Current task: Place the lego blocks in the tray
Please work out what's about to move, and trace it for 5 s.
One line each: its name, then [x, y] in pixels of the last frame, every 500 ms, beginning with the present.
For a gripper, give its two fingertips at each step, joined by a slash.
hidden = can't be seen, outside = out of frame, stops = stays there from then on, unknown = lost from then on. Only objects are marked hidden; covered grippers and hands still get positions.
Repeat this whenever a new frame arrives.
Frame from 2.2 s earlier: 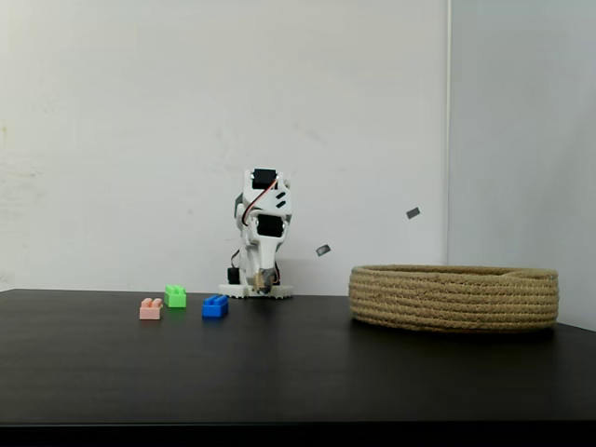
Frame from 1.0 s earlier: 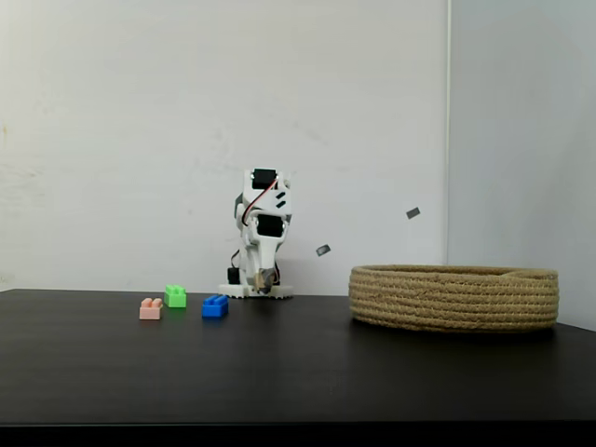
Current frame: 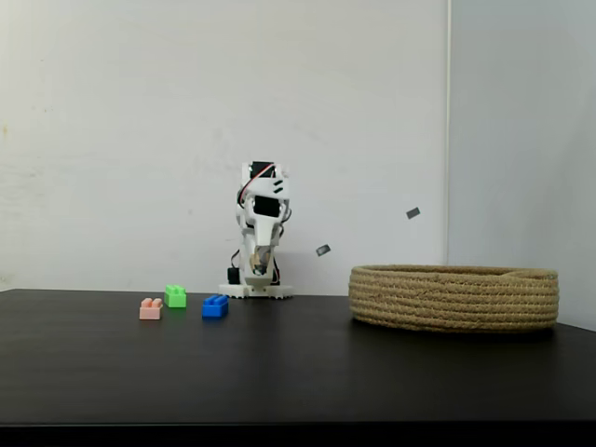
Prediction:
blue lego block: [215, 306] [215, 306] [215, 306] [212, 306] [207, 297] [203, 263] hidden hidden hidden hidden hidden
gripper: [269, 276]/[268, 276] [229, 261]/[224, 260] [203, 300]/[171, 294] [218, 328]/[188, 331] [217, 336]/[207, 337] [239, 246]/[227, 240] [371, 196]/[361, 190] [422, 235]/[393, 226] [320, 223]/[283, 206] [186, 276]/[161, 258] [151, 322]/[119, 308]

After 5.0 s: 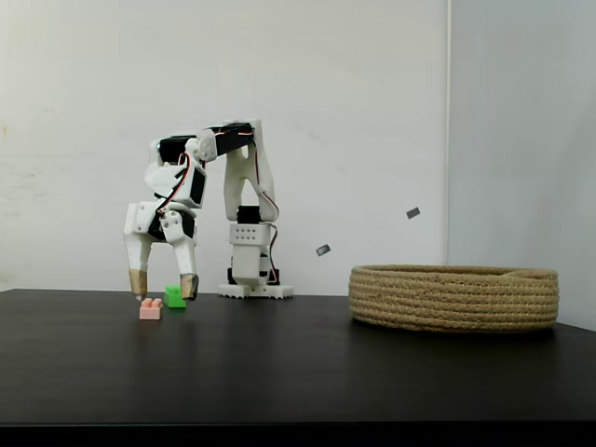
pink lego block: [151, 309] [144, 309] [216, 243] [328, 210] [407, 223] hidden hidden hidden hidden hidden hidden
green lego block: [175, 296] [175, 296] [175, 296] [175, 296] [175, 296] [175, 296] [175, 296] [175, 296] [160, 297] [152, 274] [228, 223]
gripper: [151, 322]/[119, 308] [143, 344]/[124, 337] [204, 256]/[191, 249] [377, 203]/[367, 197] [417, 232]/[386, 227] [316, 235]/[270, 221] [203, 263]/[170, 253] [157, 295]/[132, 294] [136, 313]/[113, 312] [160, 311]/[153, 311] [242, 194]/[233, 186]

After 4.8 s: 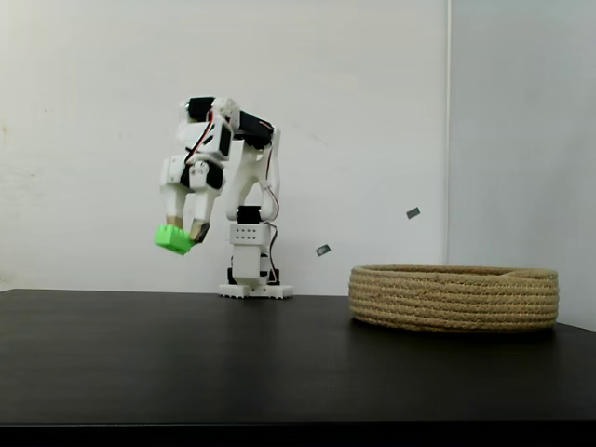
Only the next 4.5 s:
green lego block: [174, 239] [310, 199] [398, 193] [416, 239] hidden hidden hidden hidden hidden hidden
gripper: [191, 253]/[183, 248] [354, 140]/[344, 131] [427, 190]/[416, 185] [442, 228]/[429, 224] [433, 225]/[399, 220] [297, 133]/[296, 133] [268, 210]/[268, 210] [265, 277]/[265, 277] [271, 278]/[271, 278] [271, 277]/[271, 277]

